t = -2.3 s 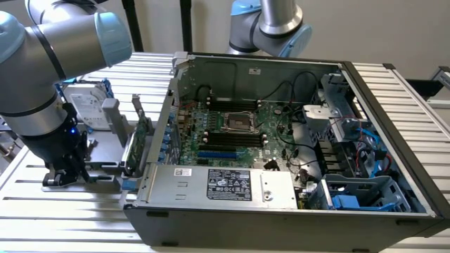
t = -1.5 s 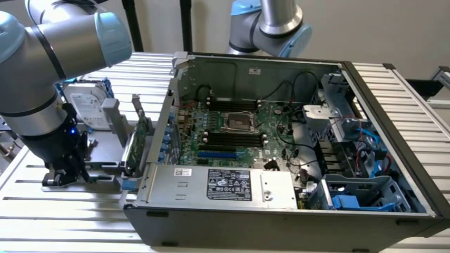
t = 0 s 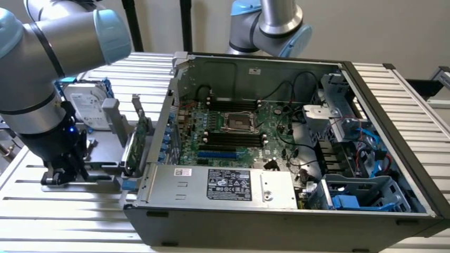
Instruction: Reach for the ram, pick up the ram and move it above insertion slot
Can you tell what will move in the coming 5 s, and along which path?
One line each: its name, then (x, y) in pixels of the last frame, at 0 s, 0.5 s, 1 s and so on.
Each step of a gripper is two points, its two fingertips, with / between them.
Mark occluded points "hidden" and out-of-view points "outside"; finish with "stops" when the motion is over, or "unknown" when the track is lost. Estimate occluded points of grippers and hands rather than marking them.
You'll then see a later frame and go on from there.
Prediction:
green RAM stick: (81, 179) (78, 175) (75, 171) (72, 167) (67, 162) (63, 156) (60, 147) (58, 138) (58, 130) (60, 122) (69, 119)
gripper: (80, 179)/(80, 181) (79, 177)/(79, 179) (77, 174)/(77, 176) (74, 170)/(74, 172) (70, 164)/(70, 166) (67, 158)/(66, 160) (65, 150)/(64, 152) (65, 141)/(64, 143) (65, 131)/(64, 133) (69, 123)/(68, 125) (78, 119)/(77, 121)

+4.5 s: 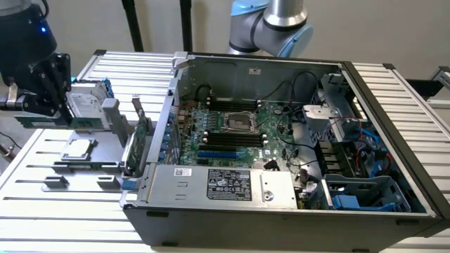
green RAM stick: (60, 122) (69, 119) (77, 116) (86, 113) (94, 110) (104, 107) (113, 105) (126, 103) (138, 102) (150, 101) (163, 100)
gripper: (69, 123)/(68, 125) (78, 119)/(77, 121) (86, 115)/(86, 117) (95, 111)/(95, 112) (104, 107)/(104, 108) (113, 103)/(113, 104) (123, 100)/(123, 101) (135, 98)/(135, 99) (148, 96)/(148, 97) (160, 94)/(160, 95) (172, 92)/(173, 94)

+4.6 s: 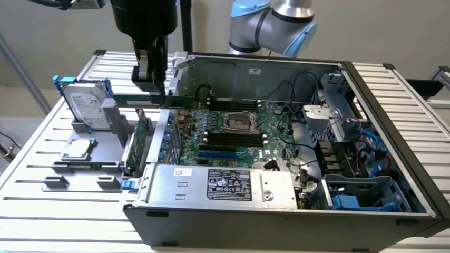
green RAM stick: (153, 100) (165, 99) (178, 98) (190, 97) (201, 95) (209, 93) (216, 90) (221, 88) (225, 87) (230, 86) (233, 85)
gripper: (163, 94)/(163, 95) (175, 92)/(175, 93) (186, 90)/(186, 91) (197, 87)/(197, 89) (206, 85)/(206, 86) (213, 82)/(213, 83) (218, 78)/(219, 79) (222, 75)/(223, 76) (226, 74)/(227, 75) (230, 73)/(230, 74) (233, 72)/(233, 73)

